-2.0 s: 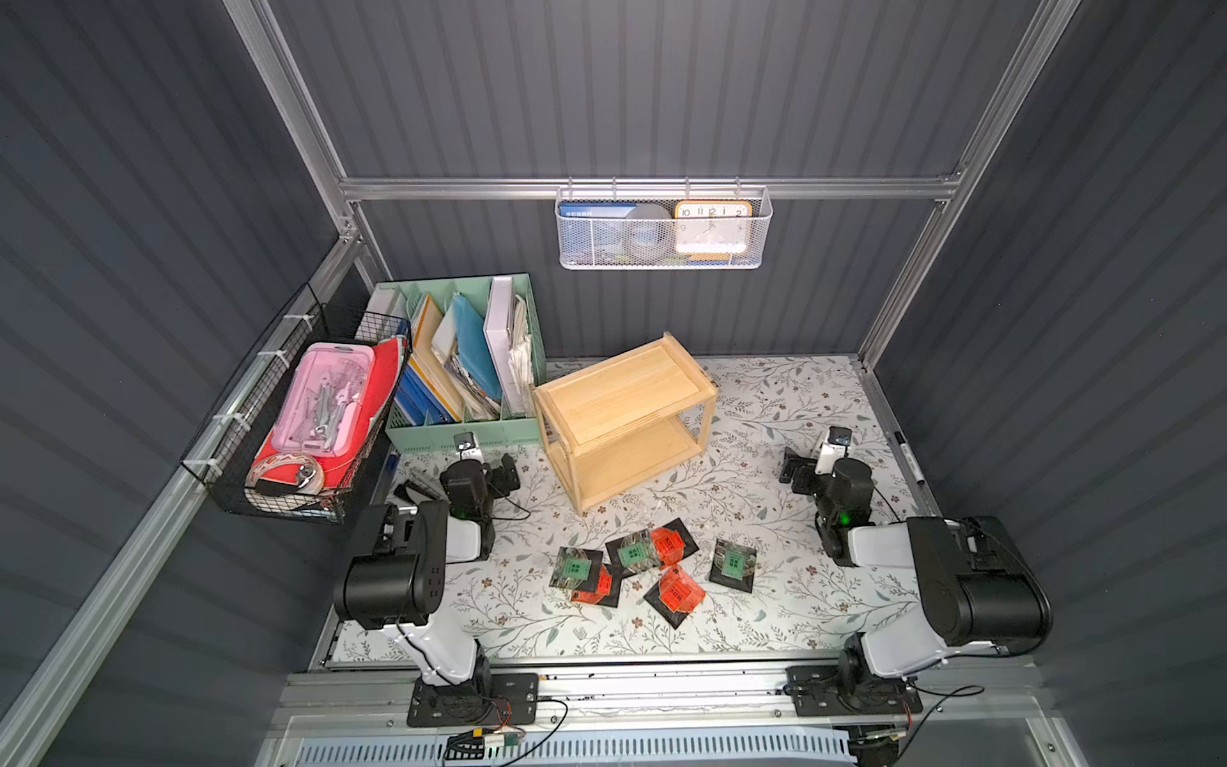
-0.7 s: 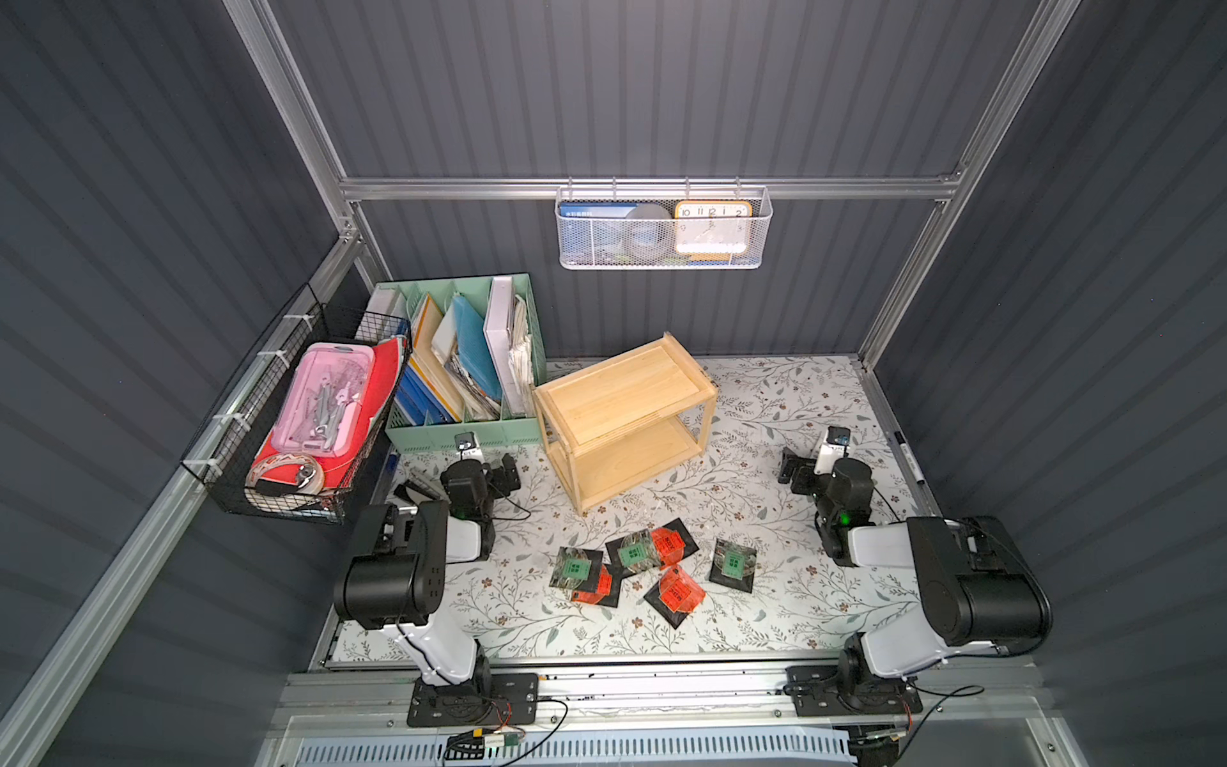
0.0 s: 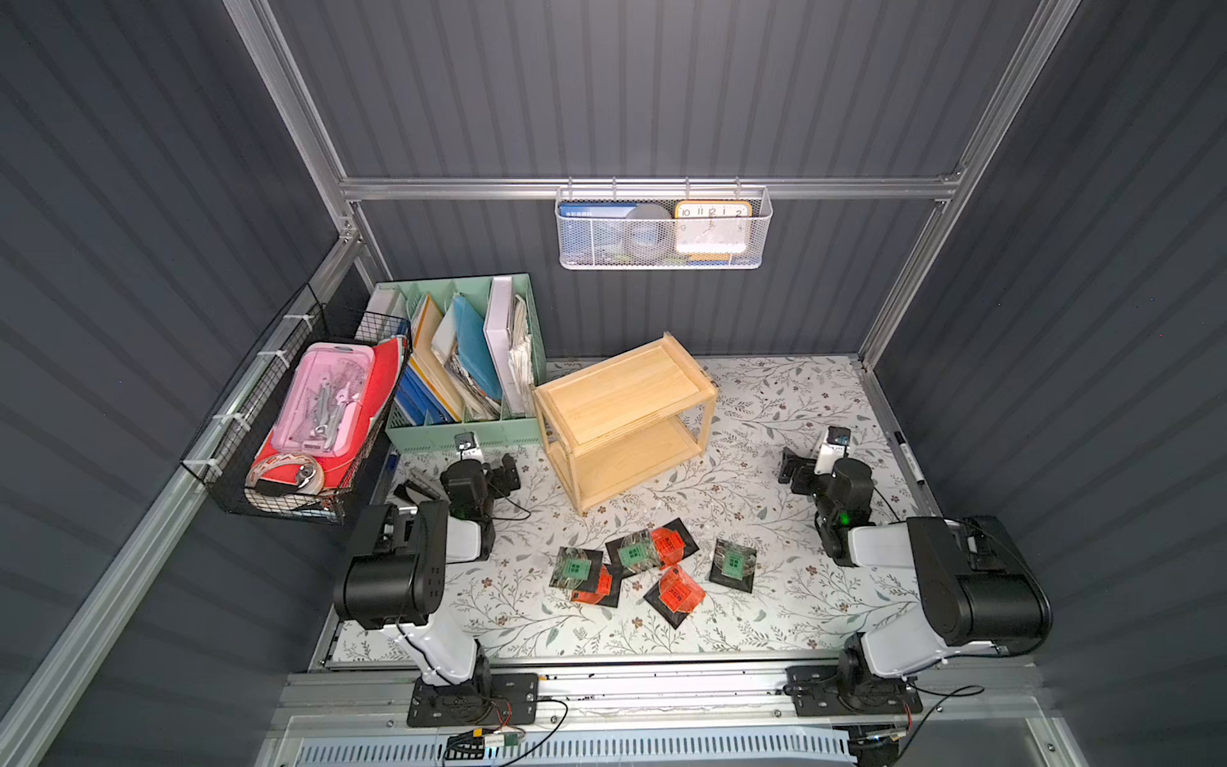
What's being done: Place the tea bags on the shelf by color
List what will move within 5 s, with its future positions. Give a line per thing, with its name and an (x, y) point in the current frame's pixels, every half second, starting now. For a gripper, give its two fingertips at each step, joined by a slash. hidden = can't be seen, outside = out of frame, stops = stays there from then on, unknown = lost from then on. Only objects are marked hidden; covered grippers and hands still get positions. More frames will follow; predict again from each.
robot's left gripper: (455, 468)/(499, 457) (441, 444)/(485, 425) (470, 470)/(505, 441) (496, 509)/(527, 478) (517, 532)/(546, 500) (540, 546)/(567, 512) (543, 554)/(567, 518) (550, 554)/(573, 518) (564, 543)/(586, 510) (560, 546)/(585, 513) (548, 552)/(574, 517)
robot's right gripper: (784, 450)/(828, 455) (818, 436)/(866, 451) (797, 458)/(834, 482) (724, 502)/(756, 523) (675, 530)/(709, 547) (638, 521)/(666, 533) (612, 532)/(638, 540) (600, 541)/(625, 547) (601, 541)/(625, 548) (599, 548)/(622, 554) (592, 562)/(614, 569)

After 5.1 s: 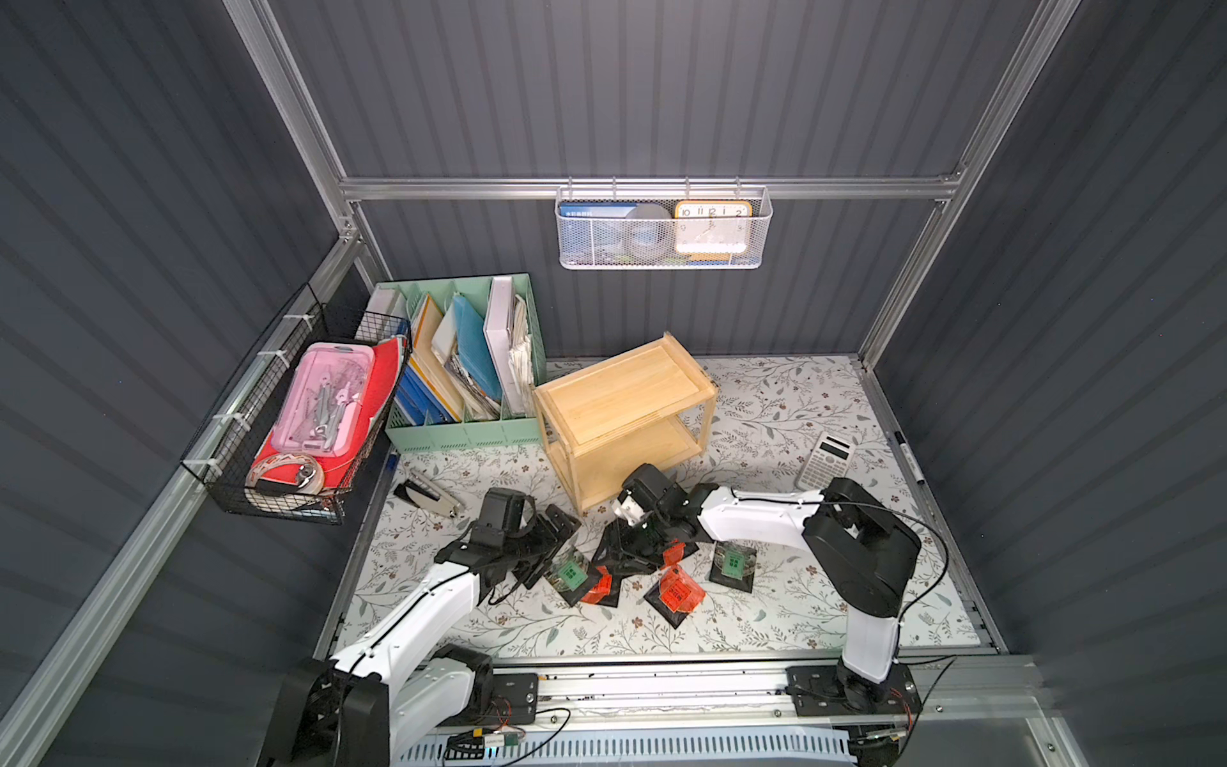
green tea bag: (573, 575) (573, 575) (573, 575) (578, 576) (583, 577) (593, 570) (615, 544) (623, 522) (612, 505) (606, 496) (603, 491)
robot's left gripper: (547, 557)/(574, 522) (546, 570)/(572, 534) (551, 581)/(576, 543) (558, 579)/(583, 543) (560, 579)/(585, 542) (556, 573)/(582, 536) (558, 547)/(586, 515) (553, 548)/(581, 515) (544, 551)/(575, 517) (540, 559)/(571, 524) (537, 560)/(569, 525)
robot's right gripper: (592, 565)/(613, 573) (586, 573)/(606, 580) (588, 580)/(607, 588) (589, 580)/(606, 587) (595, 580)/(601, 582) (604, 576)/(604, 576) (642, 544)/(643, 544) (643, 524)/(643, 525) (621, 503)/(621, 504) (616, 495)/(616, 496) (614, 491)/(615, 491)

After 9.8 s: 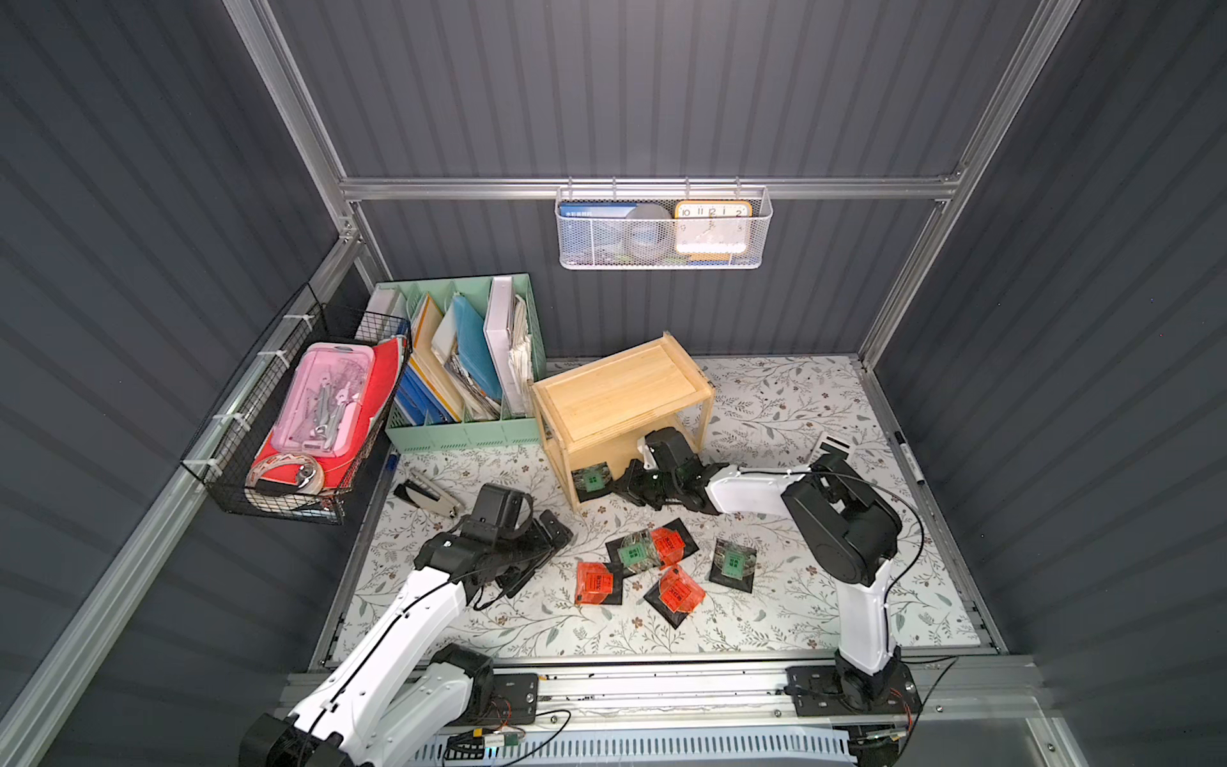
robot's right gripper: (609, 489)/(610, 490) (610, 492)/(611, 492) (607, 486)/(608, 486) (607, 488)/(607, 488) (604, 487)/(609, 490) (603, 482)/(613, 489) (615, 482)/(626, 490) (638, 509)/(651, 516) (655, 538)/(670, 546) (649, 552)/(664, 559) (640, 545)/(653, 551)

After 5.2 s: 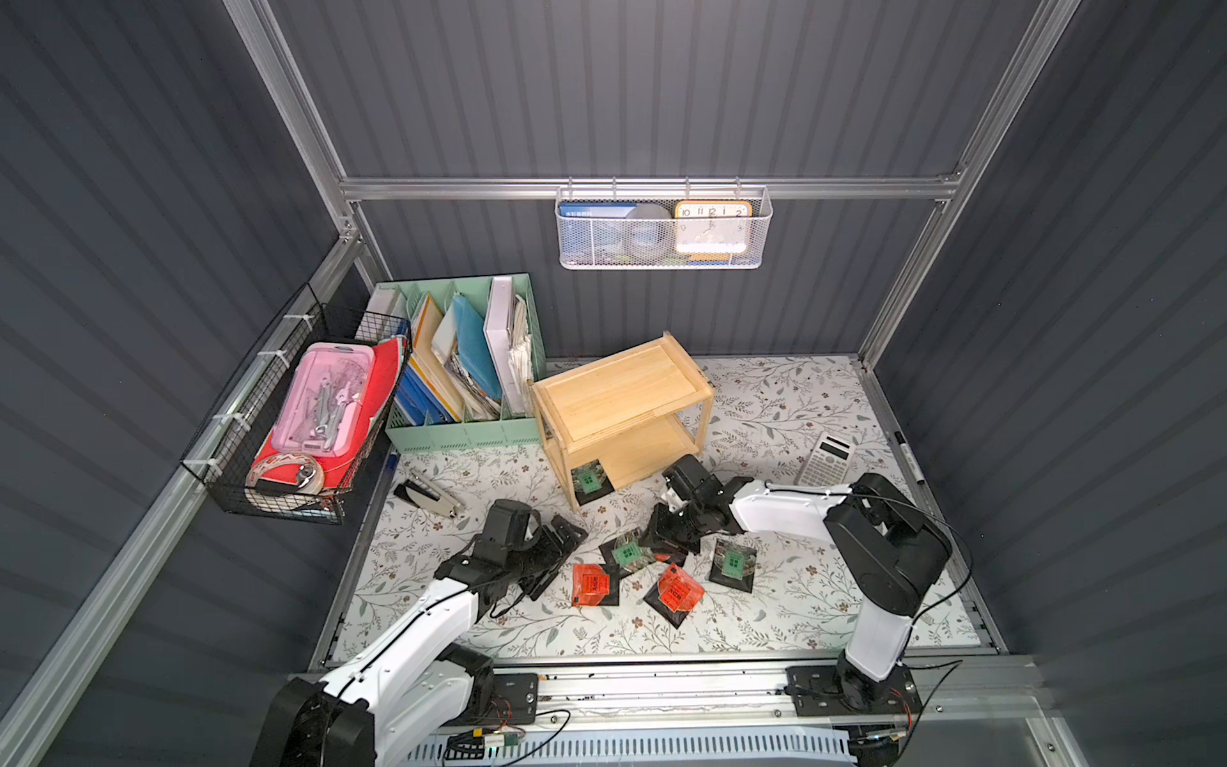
green tea bag: (627, 554) (613, 548) (610, 548) (607, 548) stops
robot's right gripper: (639, 545)/(651, 551) (623, 533)/(634, 538) (605, 518)/(617, 524) (619, 537)/(633, 544) (617, 551)/(631, 559) (617, 551)/(631, 559) (605, 532)/(617, 540) (601, 530)/(613, 538) (609, 536)/(622, 544) stops

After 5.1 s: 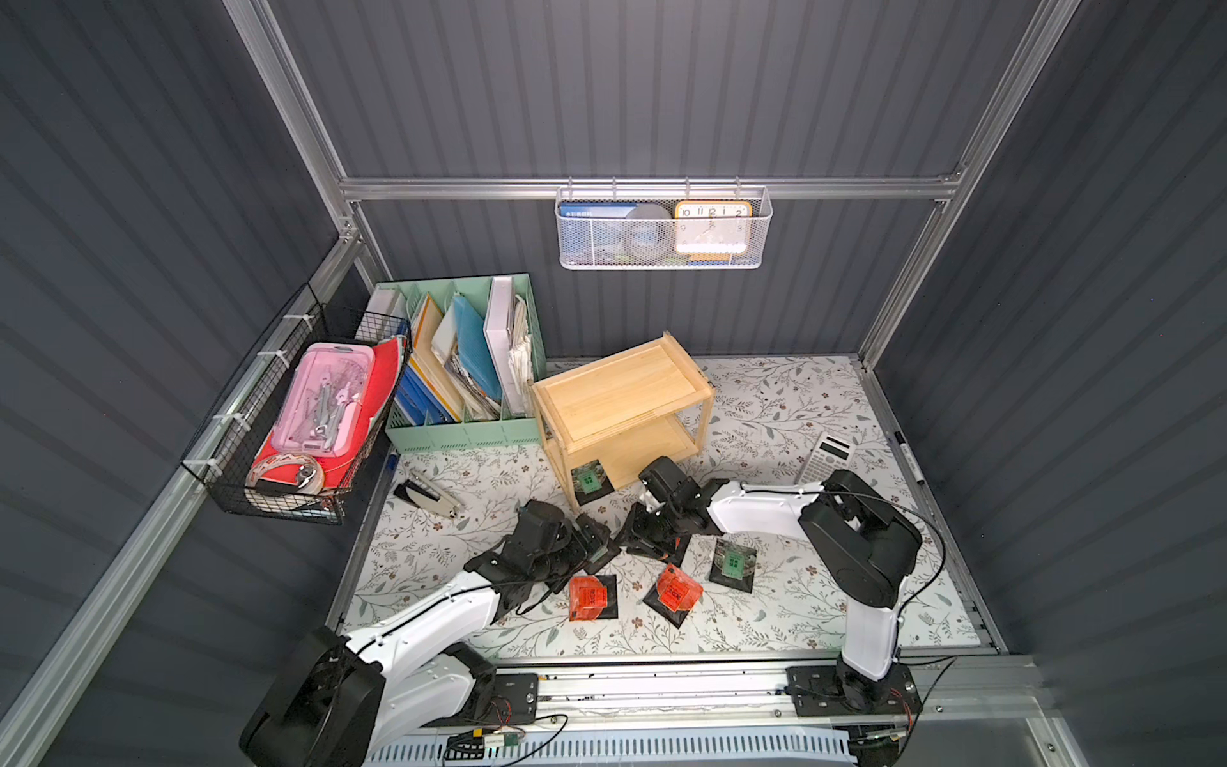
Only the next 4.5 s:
green tea bag: (598, 548) (598, 548) (598, 548) (598, 548) (598, 548) (596, 548) (595, 547) (598, 545) (615, 535) (632, 525)
robot's left gripper: (577, 559)/(605, 528) (576, 546)/(605, 516) (572, 544)/(602, 513) (571, 543)/(601, 513) (572, 541)/(602, 512) (572, 541)/(602, 512) (571, 544)/(600, 514) (571, 544)/(600, 514) (568, 541)/(598, 511) (556, 539)/(587, 507)
robot's right gripper: (613, 544)/(626, 551) (613, 544)/(626, 551) (613, 544)/(625, 552) (613, 546)/(626, 552) (612, 547)/(625, 554) (609, 545)/(620, 552) (606, 544)/(616, 550) (607, 543)/(608, 544) (614, 540)/(615, 541) (638, 529)/(639, 530)

